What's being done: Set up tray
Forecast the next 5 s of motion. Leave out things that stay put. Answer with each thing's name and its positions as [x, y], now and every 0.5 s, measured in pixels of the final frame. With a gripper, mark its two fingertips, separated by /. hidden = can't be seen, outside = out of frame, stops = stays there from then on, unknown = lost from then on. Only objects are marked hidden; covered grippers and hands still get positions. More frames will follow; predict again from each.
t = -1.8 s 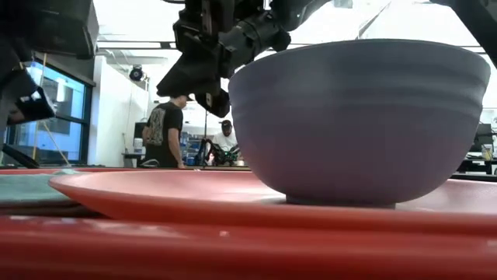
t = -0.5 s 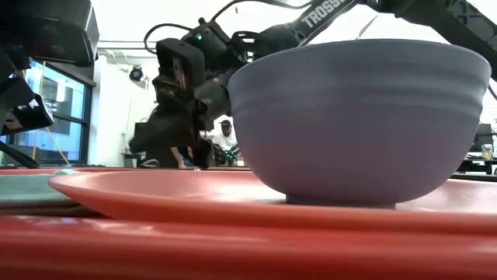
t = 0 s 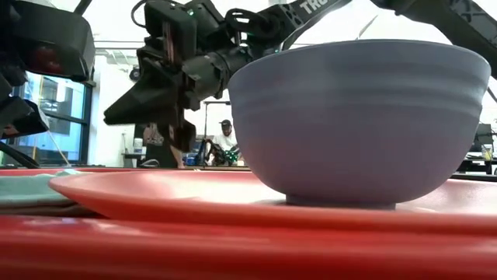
robot's left gripper: outside outside outside outside outside [16, 175]/[9, 175] [81, 171]/[81, 171] [119, 170]/[118, 170] [137, 167]/[137, 167] [122, 179]/[122, 179] [137, 185]/[137, 185]
robot's right gripper: [103, 116]/[103, 116] [105, 149]/[105, 149] [109, 148]/[109, 148] [111, 141]/[111, 141] [109, 112]/[109, 112] [150, 81]/[150, 81] [226, 6]/[226, 6] outside stops

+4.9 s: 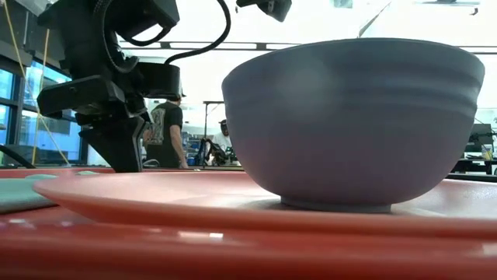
robot's left gripper: [137, 185]/[137, 185] [147, 180]/[146, 180] [169, 161]/[168, 161] [171, 83]/[171, 84] [88, 74]/[88, 74] [19, 109]/[19, 109] [20, 124]/[20, 124] [40, 138]/[40, 138] outside outside outside
robot's right gripper: outside [239, 1]/[239, 1] [241, 1]/[241, 1] [275, 2]/[275, 2] [314, 22]/[314, 22] [292, 30]/[292, 30] [289, 20]/[289, 20] [293, 11]/[293, 11] outside outside outside

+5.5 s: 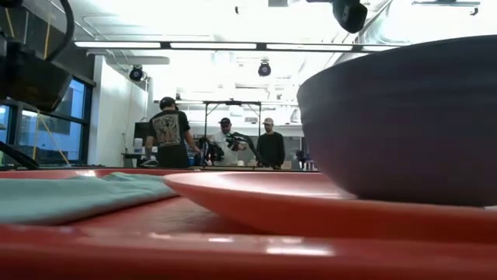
robot's left gripper: outside outside [15, 168]/[15, 168] [102, 95]/[102, 92] [127, 0]/outside outside outside stops
robot's right gripper: outside outside outside [307, 0]/[307, 0] [302, 15]/[302, 15] [304, 40]/[304, 40] [319, 48]/[319, 48] [313, 83]/[315, 84] [311, 98]/[322, 100] [313, 146]/[327, 150] [314, 161]/[327, 164]

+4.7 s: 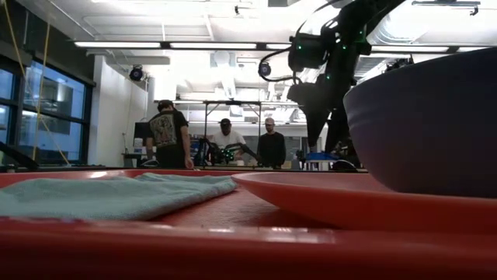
black-handled knife: hidden hidden hidden hidden hidden hidden hidden hidden hidden [339, 164] [323, 118]
robot's right gripper: [311, 148]/[325, 152] [315, 166]/[328, 168] [316, 172]/[328, 173] [310, 171]/[322, 172] [310, 183]/[323, 184] [311, 184]/[322, 184] [313, 194]/[323, 193] [315, 194]/[320, 193] [321, 191]/[324, 191] [338, 164]/[340, 164] [318, 121]/[320, 122]

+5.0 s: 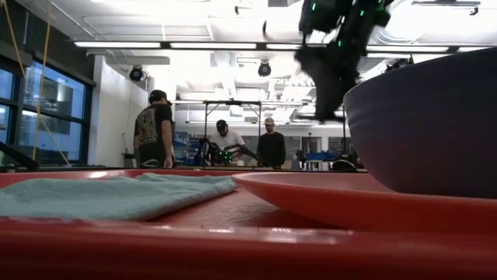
black-handled knife: [323, 118] [278, 44] hidden hidden hidden [225, 4] [207, 6] [188, 7] [185, 9] stops
robot's right gripper: [318, 121]/[320, 122] [282, 45]/[284, 49] outside outside outside [206, 6]/[209, 7] [178, 6]/[181, 7] [174, 1]/[177, 3] [174, 1]/[177, 3] outside outside

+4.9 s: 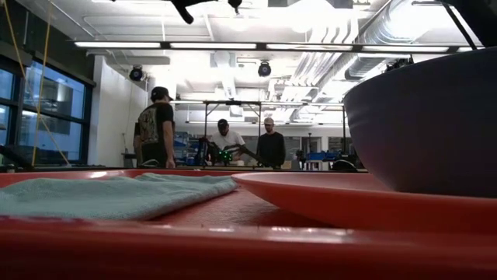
black-handled knife: [182, 9] [175, 10] [168, 11] [141, 6] [115, 1] hidden [117, 77] [114, 128] [109, 148] [104, 167] [126, 187]
robot's left gripper: outside outside outside outside outside [126, 15]/[124, 4] [141, 76]/[142, 66] [154, 127]/[156, 117] [144, 134]/[146, 124] [143, 143]/[149, 114] [158, 138]/[164, 113]
robot's right gripper: outside outside [184, 8]/[184, 9] [254, 18]/[254, 18] [273, 33]/[273, 33] [290, 11]/[290, 11] [300, 7]/[300, 7] outside outside stops

